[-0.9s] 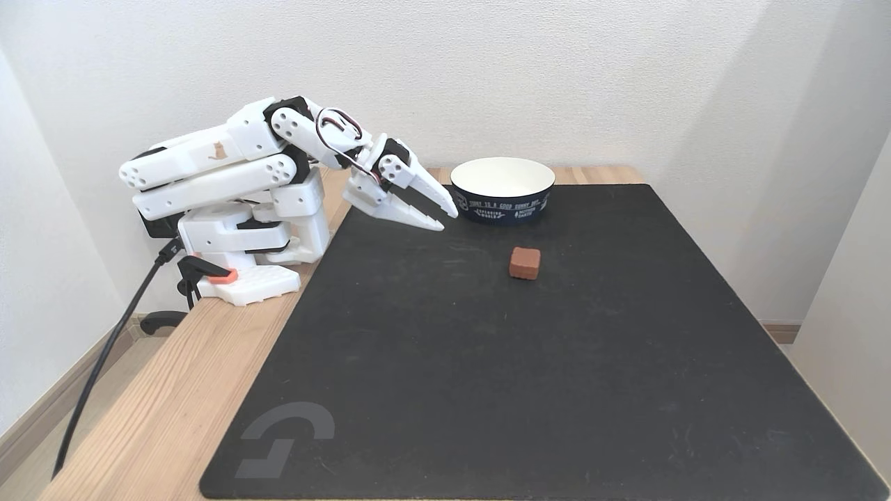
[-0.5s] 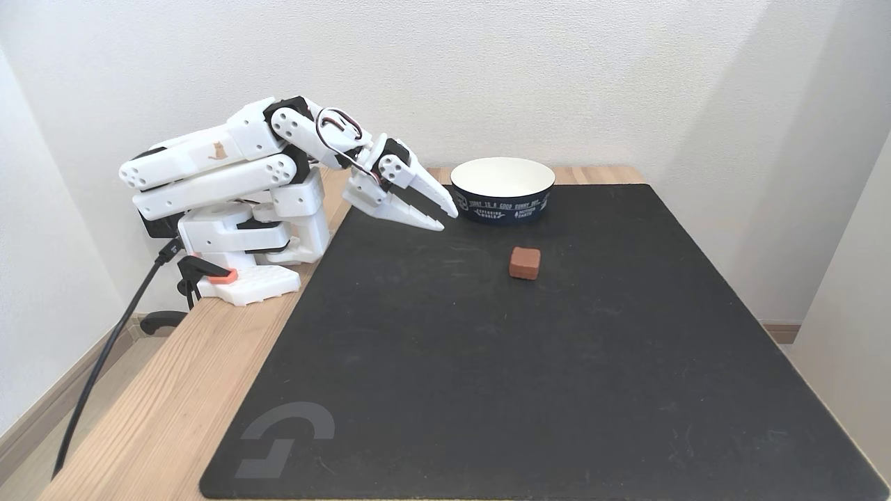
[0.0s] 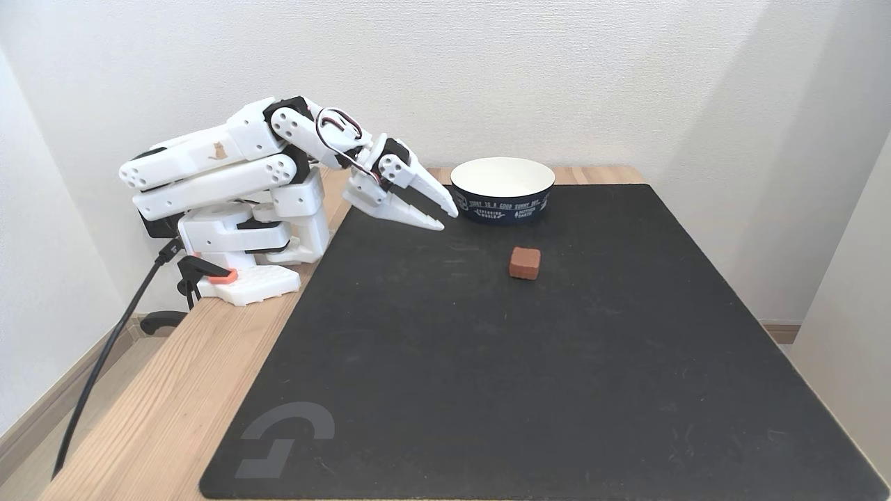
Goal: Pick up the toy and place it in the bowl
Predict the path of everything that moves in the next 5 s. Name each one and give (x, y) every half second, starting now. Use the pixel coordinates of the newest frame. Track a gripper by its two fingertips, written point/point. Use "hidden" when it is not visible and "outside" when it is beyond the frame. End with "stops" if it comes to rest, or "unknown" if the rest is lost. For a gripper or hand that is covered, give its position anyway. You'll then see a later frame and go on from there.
small brown cube: (525, 263) (525, 263) (525, 263) (525, 263) (525, 263) (525, 263) (525, 238) (524, 175) (523, 111) (494, 185) (485, 204)
white robot gripper: (443, 228)/(457, 216) (443, 228)/(457, 216) (443, 228)/(480, 177) (450, 216)/(507, 178) (476, 239)/(547, 248) (490, 258)/(559, 265) (501, 244)/(562, 248) (506, 183)/(550, 180) (511, 122)/(537, 111) (486, 178)/(526, 159) (507, 154)/(552, 122)

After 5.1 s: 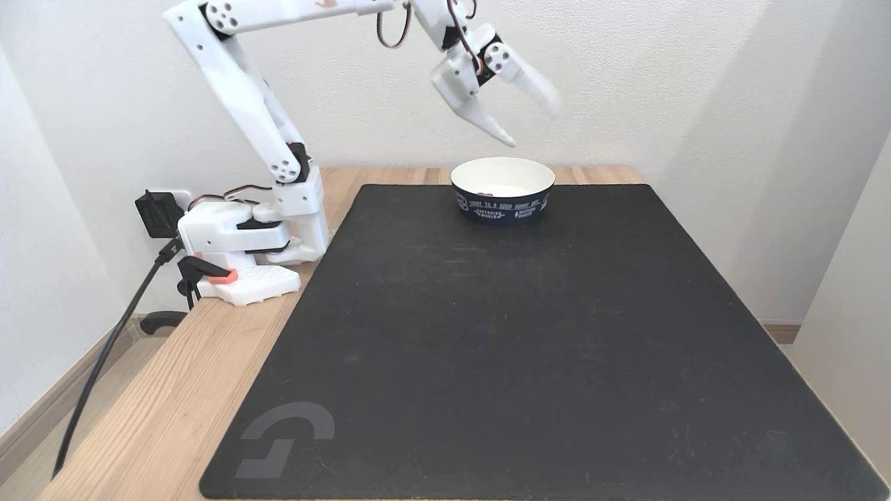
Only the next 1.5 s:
white robot gripper: (514, 145)/(558, 110) (445, 227)/(455, 221) stops

